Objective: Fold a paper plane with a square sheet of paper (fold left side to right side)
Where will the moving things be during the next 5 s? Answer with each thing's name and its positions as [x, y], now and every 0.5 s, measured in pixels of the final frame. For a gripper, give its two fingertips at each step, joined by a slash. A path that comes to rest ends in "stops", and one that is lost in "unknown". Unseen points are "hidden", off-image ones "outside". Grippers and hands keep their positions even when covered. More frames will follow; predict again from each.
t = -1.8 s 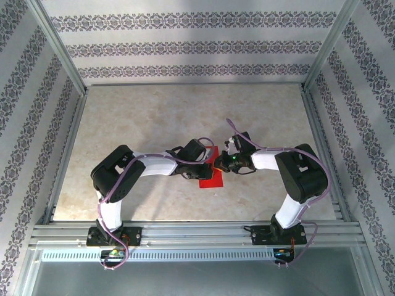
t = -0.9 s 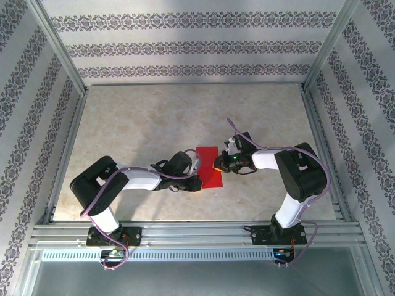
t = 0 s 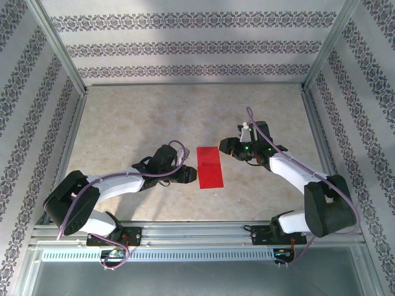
red folded paper: [210, 167] [210, 167] [210, 167] [207, 165] [205, 163] [203, 163] [203, 164] [203, 162] [204, 158] [207, 146] [223, 131]
robot's left gripper: [192, 175]/[197, 175] [193, 170]/[200, 170] [197, 169]/[201, 169] [200, 167]/[200, 167] [195, 162]/[195, 162] [193, 162]/[194, 162] [192, 166]/[192, 166] [191, 169]/[191, 169] [188, 168]/[192, 168] [174, 151]/[186, 152] [177, 147]/[188, 151]
robot's right gripper: [218, 147]/[225, 151] [230, 157]/[243, 164] [231, 160]/[244, 167] [230, 164]/[239, 170] [214, 164]/[222, 168] [203, 153]/[212, 159] [200, 153]/[206, 159] [200, 156]/[205, 159] [203, 158]/[203, 158] [212, 142]/[212, 142] [229, 127]/[229, 127]

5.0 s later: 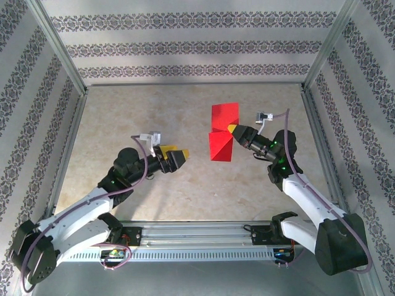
red folded paper: [223, 131] [214, 130] [211, 131] [209, 132] [200, 137] [189, 145] [180, 159] [181, 170] [189, 176] [194, 176] [194, 176]
robot's left gripper: [177, 147]/[188, 151] [196, 142]/[202, 145] [202, 142]/[204, 143] [202, 142]/[203, 142] [195, 145]/[195, 145] [182, 158]/[182, 158] [177, 166]/[178, 166] [181, 177]/[181, 177] [195, 181]/[197, 182] [202, 175]/[212, 175] [187, 162]/[196, 162]
robot's right gripper: [229, 127]/[229, 127] [220, 126]/[220, 127] [214, 126]/[214, 126] [214, 125]/[214, 126] [224, 133]/[229, 136] [233, 140]/[249, 143] [254, 144]/[274, 151] [261, 148]/[281, 158] [261, 149]/[282, 158] [253, 149]/[273, 156] [232, 151]/[242, 157]

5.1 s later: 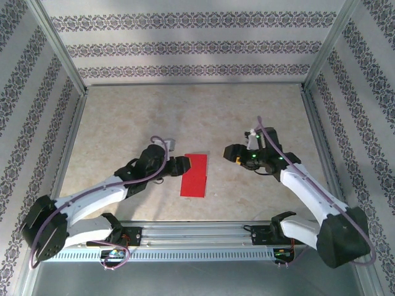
robot's left gripper: [181, 162]/[190, 162] [161, 167]/[176, 165] [158, 168]/[173, 165] [166, 171]/[177, 169] [177, 178]/[184, 176] [180, 177]/[187, 176] [181, 178]/[188, 177] [183, 178]/[189, 177] [184, 177]/[190, 175] [186, 173]/[193, 171] [187, 170]/[192, 169]
robot's right gripper: [224, 154]/[234, 159] [203, 168]/[210, 171] [202, 172]/[203, 172] stops

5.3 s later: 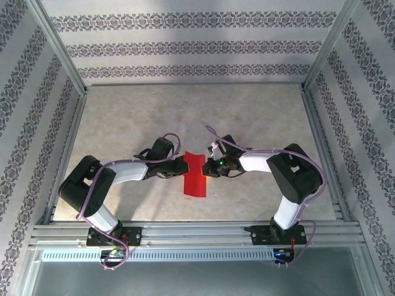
robot's right gripper: [202, 174]/[203, 174] [202, 167]/[209, 165] [191, 201]/[198, 190] [186, 198]/[191, 188] [189, 191]/[189, 191] [195, 195]/[195, 195] [198, 197]/[198, 197] [196, 199]/[196, 199] [198, 198]/[198, 198] [202, 191]/[202, 190] [205, 187]/[205, 187]

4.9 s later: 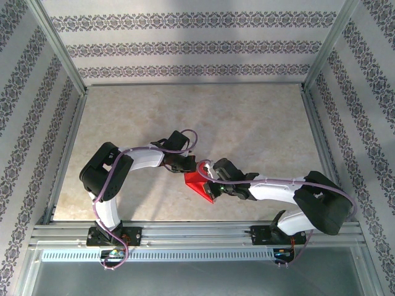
robot's left gripper: [195, 171]/[195, 171] [195, 171]/[195, 171] [195, 171]/[195, 171] [195, 171]/[195, 171] [195, 171]/[195, 171] [193, 164]/[194, 164] [183, 171]/[183, 171] [192, 182]/[193, 182] [197, 184]/[197, 184] stops

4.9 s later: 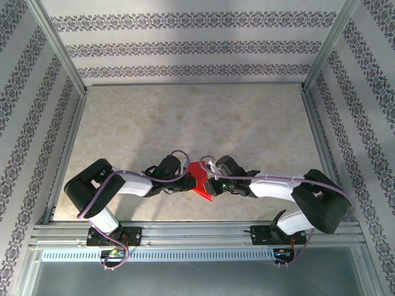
robot's right gripper: [206, 186]/[209, 185] [211, 180]/[211, 180] [207, 195]/[207, 195] [206, 198]/[206, 198] [205, 201]/[205, 201] [206, 201]/[206, 201] [208, 203]/[208, 203] [210, 201]/[210, 201] stops

